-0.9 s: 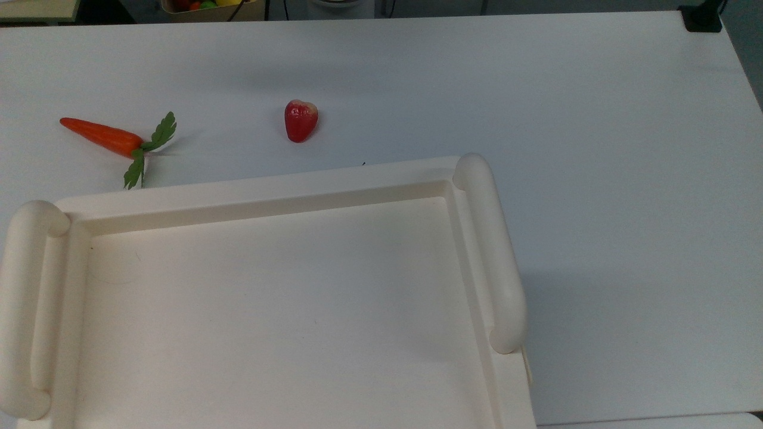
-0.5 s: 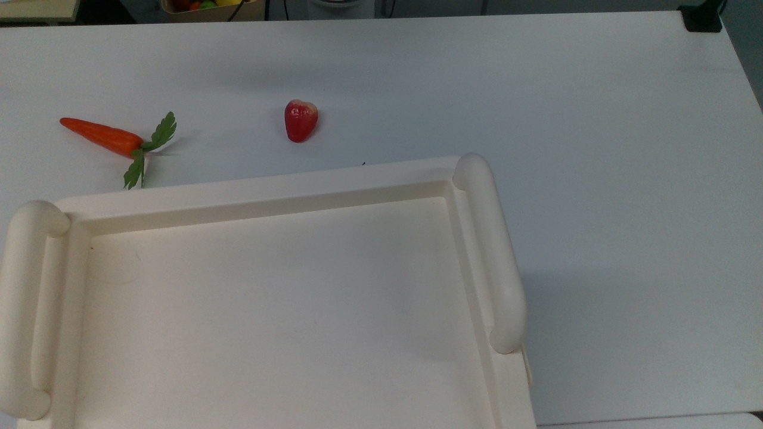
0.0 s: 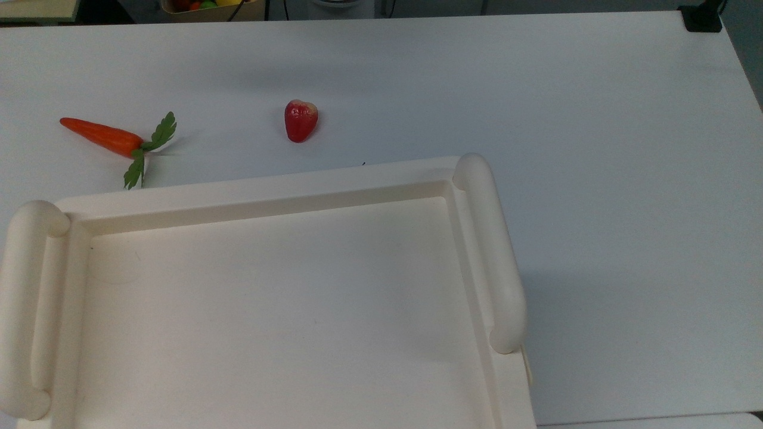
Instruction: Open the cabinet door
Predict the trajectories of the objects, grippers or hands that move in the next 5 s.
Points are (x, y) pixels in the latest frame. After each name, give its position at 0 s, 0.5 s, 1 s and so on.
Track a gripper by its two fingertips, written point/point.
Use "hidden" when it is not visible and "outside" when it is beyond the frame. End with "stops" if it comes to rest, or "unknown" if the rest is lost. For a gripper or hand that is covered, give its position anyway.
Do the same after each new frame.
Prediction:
cream cabinet with handles: (269, 317) (269, 317) (269, 317) (269, 317) (269, 317) (269, 317) (269, 317) (269, 319) (271, 324) (268, 322) (249, 320)
gripper: outside outside (147, 4)/(208, 13) (133, 82)/(197, 89) (208, 135)/(282, 131) (286, 199)/(364, 191) (332, 202)/(406, 191) (372, 228)/(422, 223) (395, 231)/(408, 230) (394, 227)/(407, 226) (371, 182)/(383, 181)

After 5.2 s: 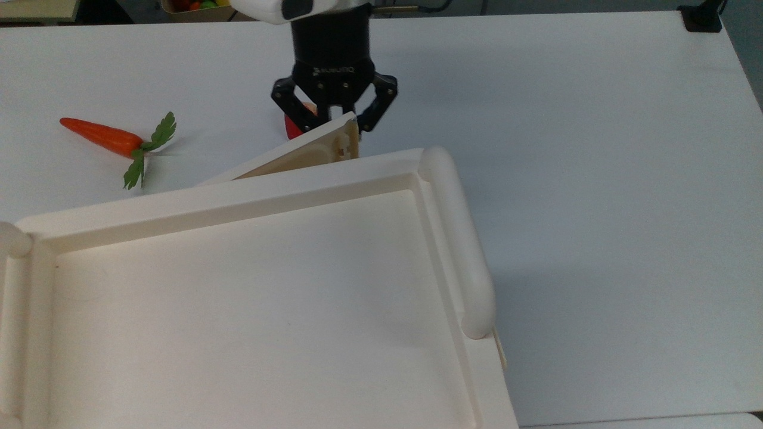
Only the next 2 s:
cream cabinet door: (261, 194) (201, 170) (167, 158) (142, 153) (129, 153)
gripper: (336, 161)/(349, 161) (216, 103)/(266, 110) (150, 42)/(217, 54) outside/(199, 8) (160, 4)/(224, 13)

